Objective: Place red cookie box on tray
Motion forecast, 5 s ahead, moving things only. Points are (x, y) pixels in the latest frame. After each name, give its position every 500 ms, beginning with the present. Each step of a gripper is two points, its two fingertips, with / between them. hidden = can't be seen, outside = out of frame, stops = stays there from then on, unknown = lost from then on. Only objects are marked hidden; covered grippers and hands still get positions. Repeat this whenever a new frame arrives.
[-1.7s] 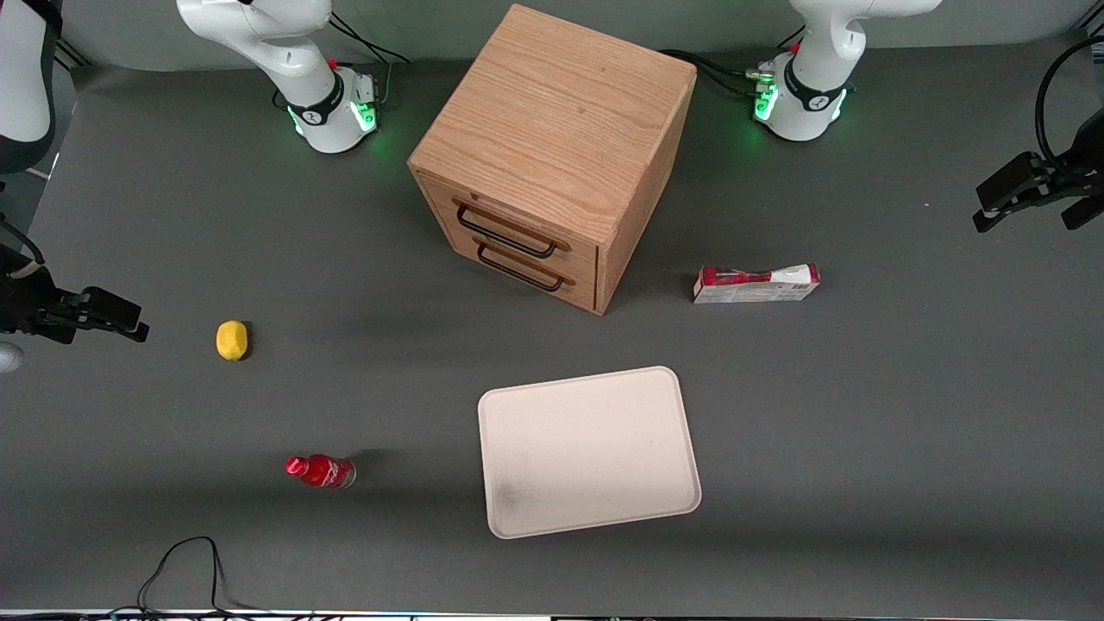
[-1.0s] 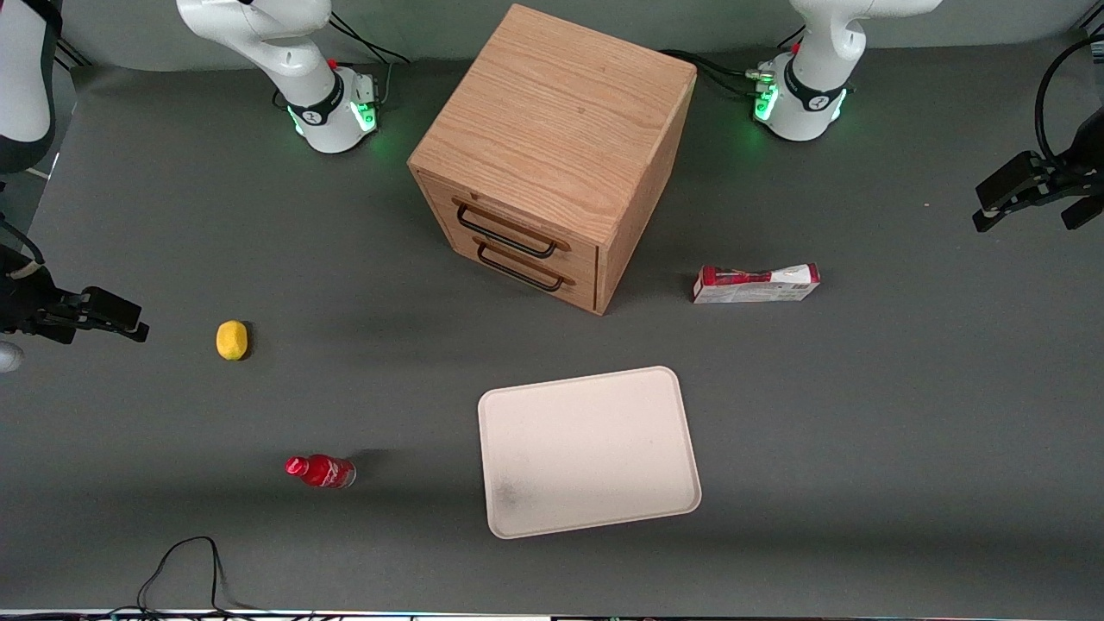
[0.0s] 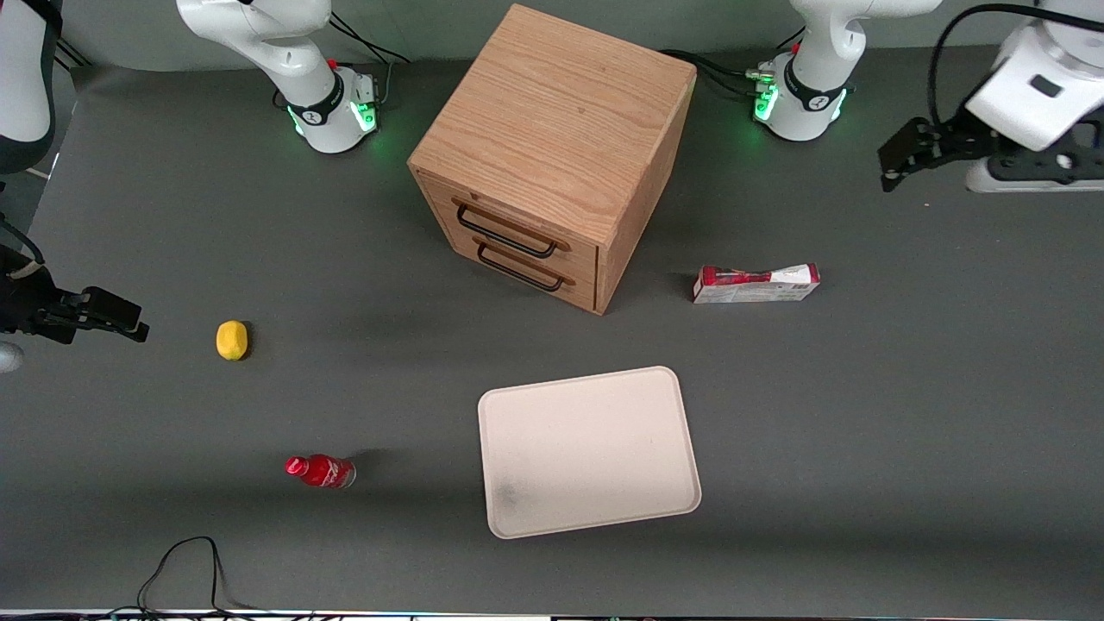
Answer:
gripper: (889, 186)/(967, 184) (823, 155)/(896, 152) (818, 163)/(881, 141) (826, 185)/(845, 131) (833, 206)/(822, 148) (814, 248)/(803, 194) (797, 267)/(788, 218) (784, 282)/(775, 236) (772, 292)/(762, 248) (764, 299)/(754, 256) (762, 298)/(753, 257)

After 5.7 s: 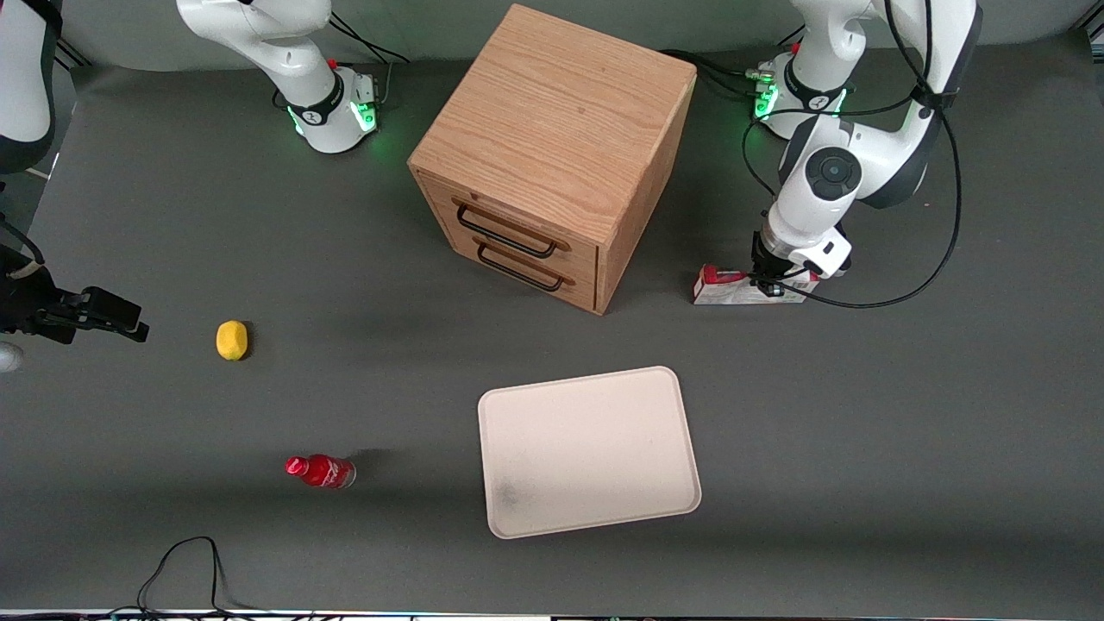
red cookie box: (756, 285) (776, 281) (813, 261) (848, 233) (854, 240) (832, 278) (787, 313) (736, 344) (699, 372) (686, 392) (673, 408)
gripper: (756, 282)/(756, 280) (771, 280)/(771, 278) (810, 260)/(809, 258) (855, 220)/(855, 218) (853, 228)/(854, 226) (830, 272)/(832, 271) (761, 328)/(763, 327) (723, 359)/(725, 359) (697, 363)/(699, 363) (682, 389)/(683, 389) (670, 407)/(671, 407)

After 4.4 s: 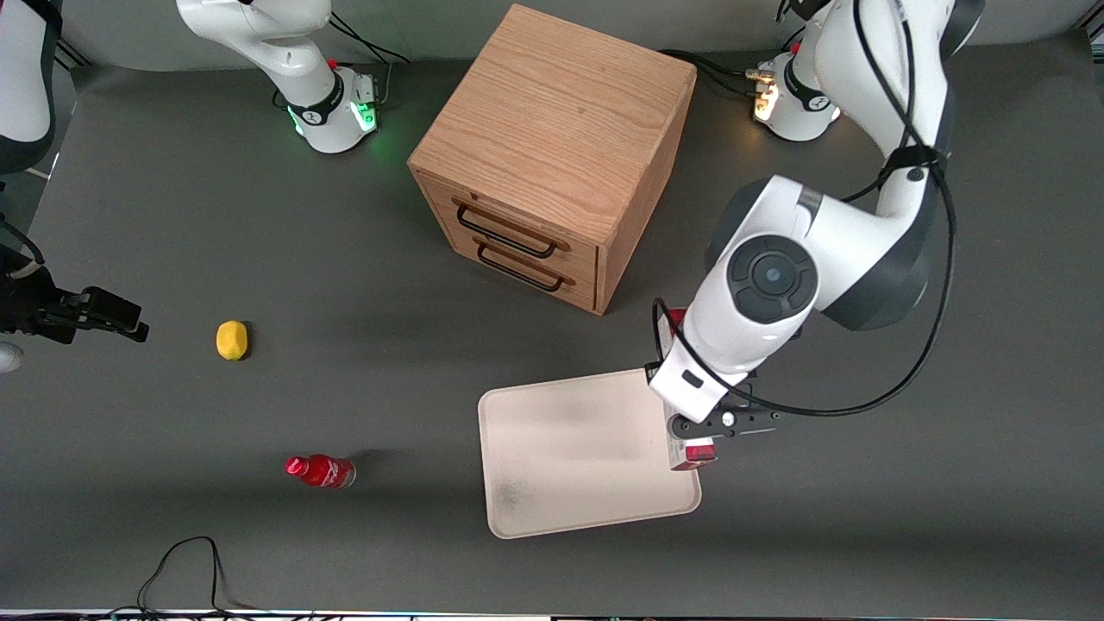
red cookie box: (688, 390) (675, 406) (666, 417) (669, 424) stops
gripper: (683, 385)/(685, 385) (670, 406)/(672, 406) (663, 414)/(665, 413) (665, 420)/(667, 420) (671, 422)/(673, 422) (657, 429)/(692, 420) (677, 390)/(736, 374) (714, 323)/(783, 304) (790, 300)/(867, 289) (945, 244)/(1030, 243) (966, 212)/(1052, 211)

